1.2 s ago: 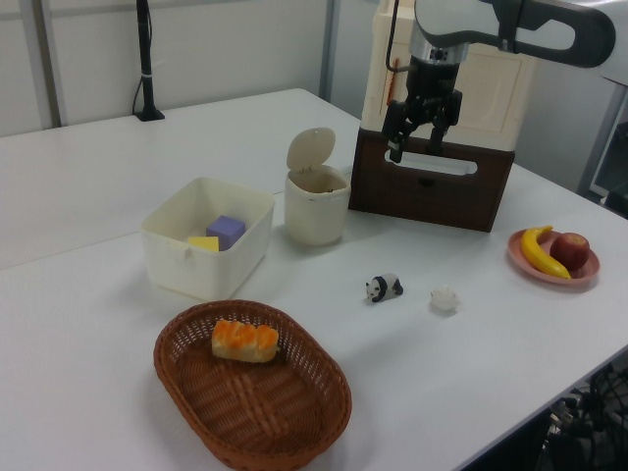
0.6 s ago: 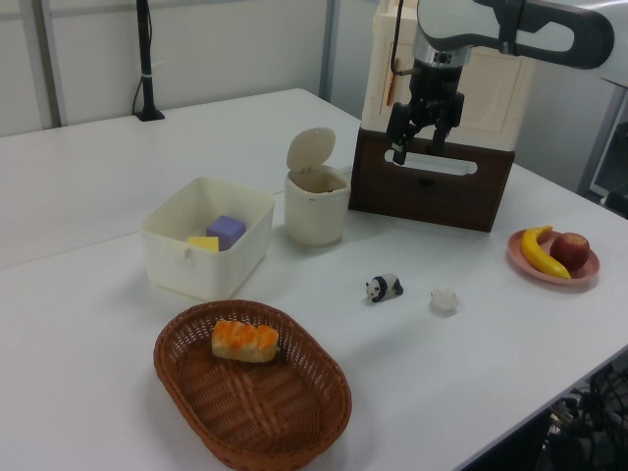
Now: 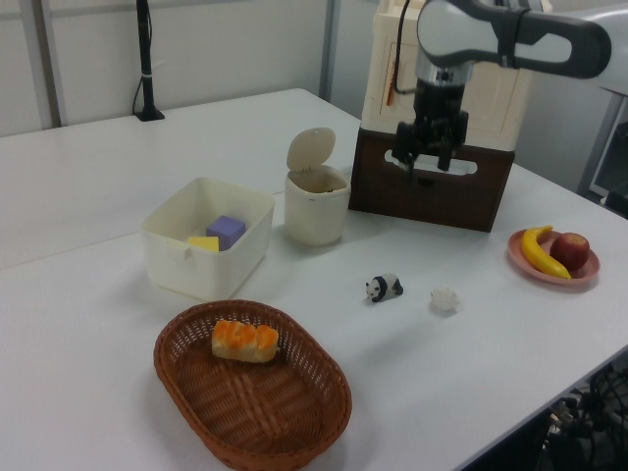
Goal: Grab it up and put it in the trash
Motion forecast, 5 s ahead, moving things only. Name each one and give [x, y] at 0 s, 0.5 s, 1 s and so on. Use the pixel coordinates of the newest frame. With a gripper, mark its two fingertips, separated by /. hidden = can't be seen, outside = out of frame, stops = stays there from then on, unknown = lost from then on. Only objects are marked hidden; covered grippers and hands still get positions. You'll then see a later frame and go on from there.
crumpled white paper ball: [444, 299] [444, 299] [444, 299] [444, 299] [444, 299] [445, 299] [443, 283] [432, 246] [396, 175] [353, 160] [335, 164]
gripper: [443, 172]/[408, 183] [479, 214]/[444, 225] [469, 238]/[439, 251] [462, 260]/[430, 272] [465, 278]/[434, 292] [461, 289]/[432, 304] [450, 299]/[442, 303] [432, 248]/[426, 251] [395, 164]/[389, 166] [350, 156]/[344, 158] [334, 161]/[328, 163]

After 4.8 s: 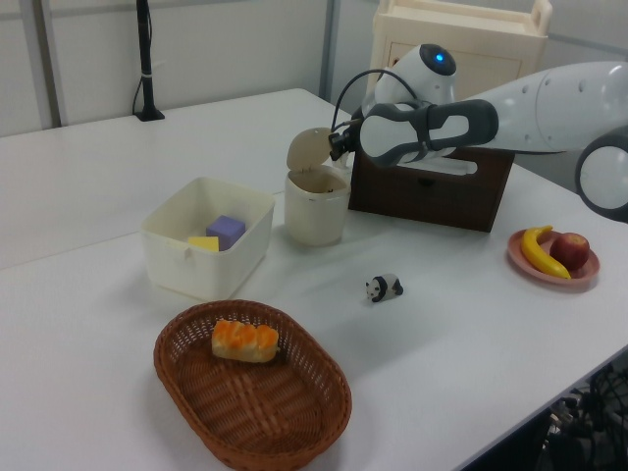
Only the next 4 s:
crumpled white paper ball: [339, 161] [328, 169] hidden hidden hidden hidden hidden hidden hidden
gripper: [339, 157]/[333, 158] [326, 167]/[320, 169] [333, 166]/[314, 172] [341, 160]/[310, 170] [374, 149]/[341, 160] [435, 157]/[398, 169] [458, 153]/[421, 162] [457, 154]/[419, 164] [449, 158]/[412, 168]

